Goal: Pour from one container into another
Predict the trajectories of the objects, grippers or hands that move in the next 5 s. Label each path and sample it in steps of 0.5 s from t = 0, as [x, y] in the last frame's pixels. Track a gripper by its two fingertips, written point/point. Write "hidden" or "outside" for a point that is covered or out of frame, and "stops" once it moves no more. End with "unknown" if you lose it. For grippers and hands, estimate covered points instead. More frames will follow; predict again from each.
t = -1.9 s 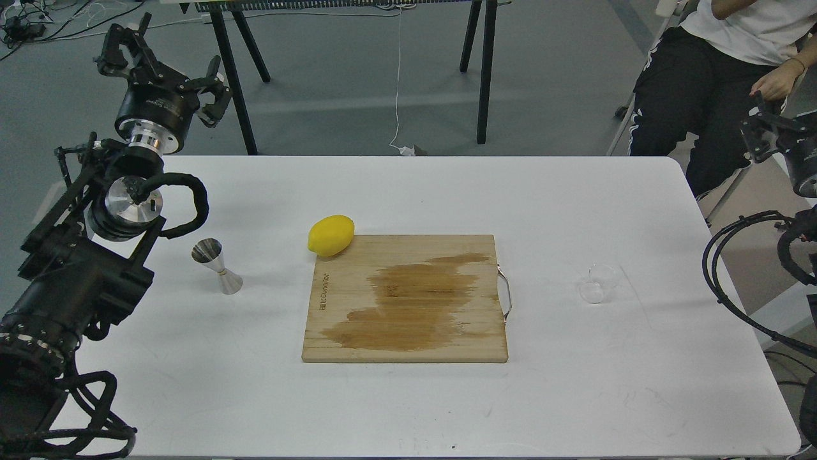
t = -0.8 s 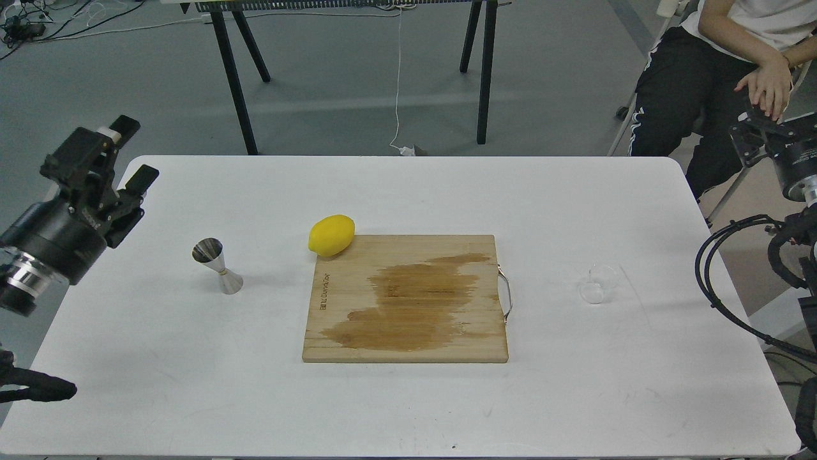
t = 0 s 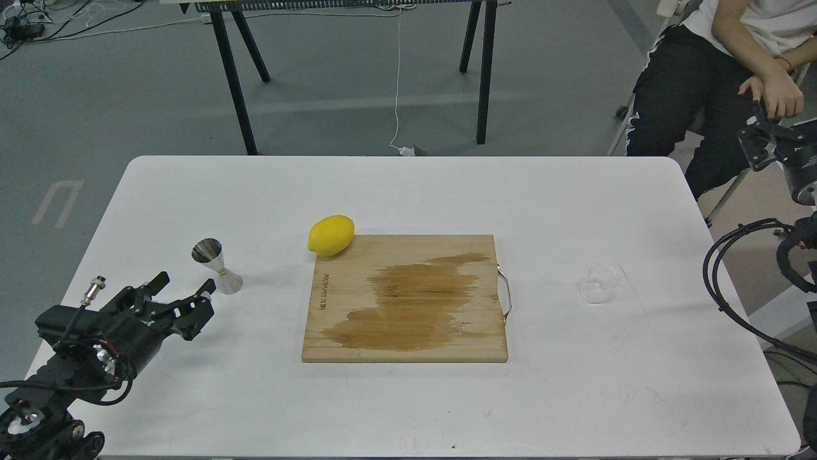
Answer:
steel jigger: [217, 266] [217, 266] [217, 249] [280, 204] [385, 225] [418, 252] [412, 258] stops
robot's left gripper: [206, 284]/[162, 276] [237, 272]/[200, 268] [221, 257]/[216, 256] [264, 182]/[259, 180] [413, 236]/[409, 233] [419, 260]/[412, 254] [418, 258]/[406, 248] [423, 261]/[399, 242] [432, 257]/[395, 227] [447, 215]/[406, 183] [392, 49]/[348, 57]
robot's right gripper: outside/[756, 106] outside/[757, 111] outside/[755, 113] outside/[760, 112] outside/[777, 107] outside/[784, 106] outside/[784, 106] outside/[784, 106] outside/[784, 107] outside/[790, 109] outside

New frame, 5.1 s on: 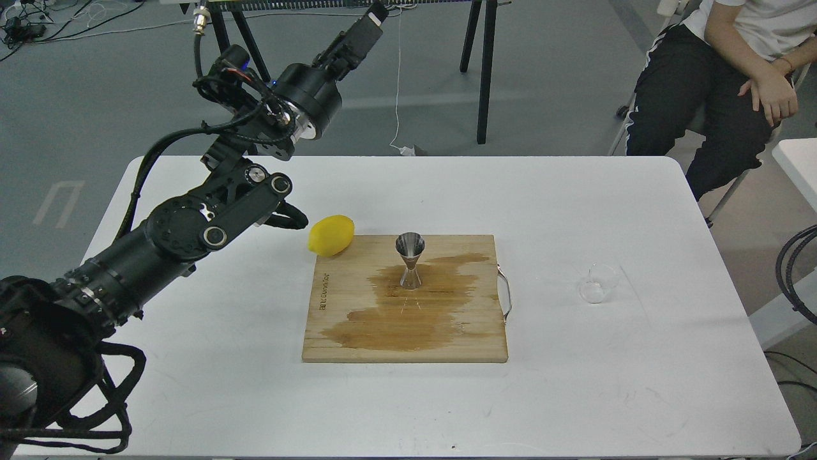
small clear glass cup: [596, 285] [596, 285] [596, 285] [596, 285] [596, 285] [596, 285] [596, 282] [532, 204] [456, 196] [431, 209] [427, 210]
robot's left gripper: [374, 21]/[339, 45] outside/[285, 20] [167, 0]/[229, 42] outside/[214, 36] outside/[202, 31] outside/[200, 29] outside/[194, 25] outside/[191, 25] outside/[175, 22] stops
robot's right gripper: outside outside/[781, 152] [760, 268]/[693, 275] [659, 279]/[608, 291] [633, 291]/[585, 304] [612, 283]/[574, 292] [599, 278]/[578, 283] [548, 189]/[529, 203] [453, 183]/[442, 204] [432, 191]/[428, 213] [432, 190]/[433, 209]

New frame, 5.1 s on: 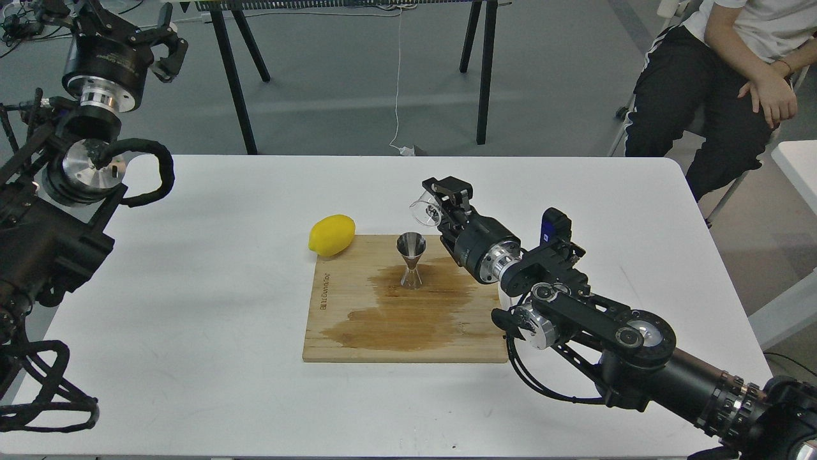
small clear glass cup: [426, 210] [420, 212] [417, 215] [411, 215] [424, 206] [492, 197] [562, 225] [599, 268] [601, 277] stops
robot's right gripper: [427, 191]/[430, 210] [418, 196]/[424, 213] [412, 203]/[420, 217] [404, 205]/[415, 215] [396, 211]/[410, 215] [503, 163]/[501, 181] [575, 221]/[556, 236] [601, 266]/[578, 271] [606, 275]/[576, 280] [610, 272]/[574, 279] [618, 272]/[573, 281]

